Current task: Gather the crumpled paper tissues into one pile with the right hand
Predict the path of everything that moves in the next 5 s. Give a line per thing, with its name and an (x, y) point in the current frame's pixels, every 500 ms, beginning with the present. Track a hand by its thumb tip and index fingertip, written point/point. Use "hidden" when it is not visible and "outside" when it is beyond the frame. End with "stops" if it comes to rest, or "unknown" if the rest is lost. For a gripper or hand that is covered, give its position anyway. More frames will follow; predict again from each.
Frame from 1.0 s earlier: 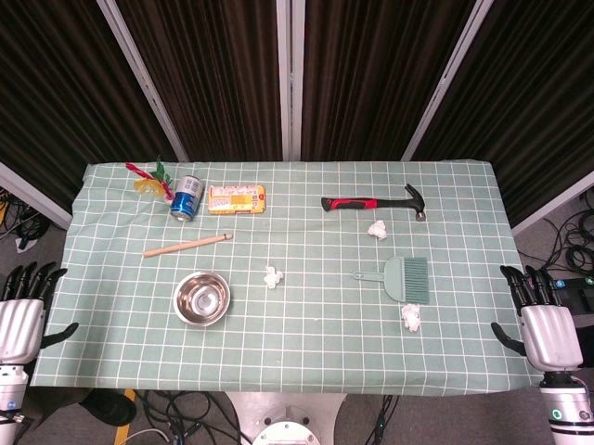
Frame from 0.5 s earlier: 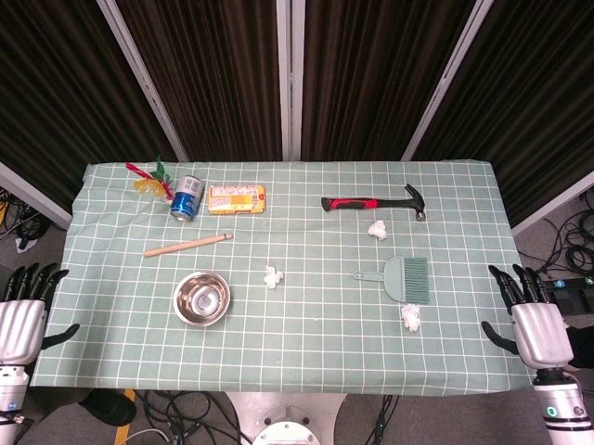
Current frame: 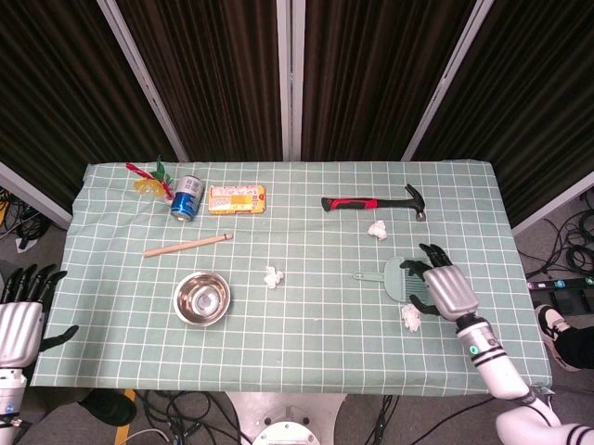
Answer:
green hand brush: (399, 280) (399, 280) (399, 280) (400, 281) (398, 260) (389, 234) (360, 241) (314, 265) (304, 275) (353, 273) (420, 294)
crumpled white tissue: (377, 229) (377, 229) (377, 229) (377, 229) (377, 229) hidden hidden hidden hidden (281, 273) (281, 273)
right robot hand: (411, 297)/(401, 266) (375, 285)/(365, 261) (373, 285)/(365, 268) (372, 285)/(365, 270) (375, 262)/(369, 248) (366, 235)/(360, 222) (339, 242)/(332, 229) (294, 268)/(287, 255) (285, 279)/(277, 266) (333, 275)/(328, 261) (402, 291)/(398, 276)

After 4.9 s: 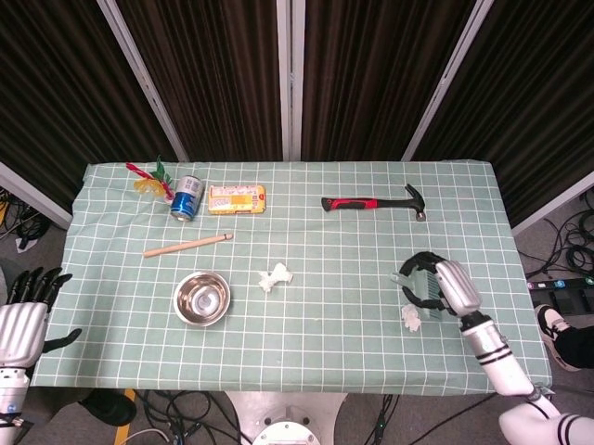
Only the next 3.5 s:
green hand brush: (423, 291) (408, 307) (345, 293) (297, 281) (275, 276) (303, 264) (381, 271) (396, 277)
crumpled white tissue: (410, 317) hidden hidden hidden hidden (287, 289) stops
right robot hand: (404, 288)/(400, 273) (393, 303)/(391, 288) (325, 292)/(322, 278) (276, 283)/(273, 269) (256, 279)/(252, 265) (282, 266)/(278, 252) (358, 274)/(351, 261) (394, 271)/(379, 243)

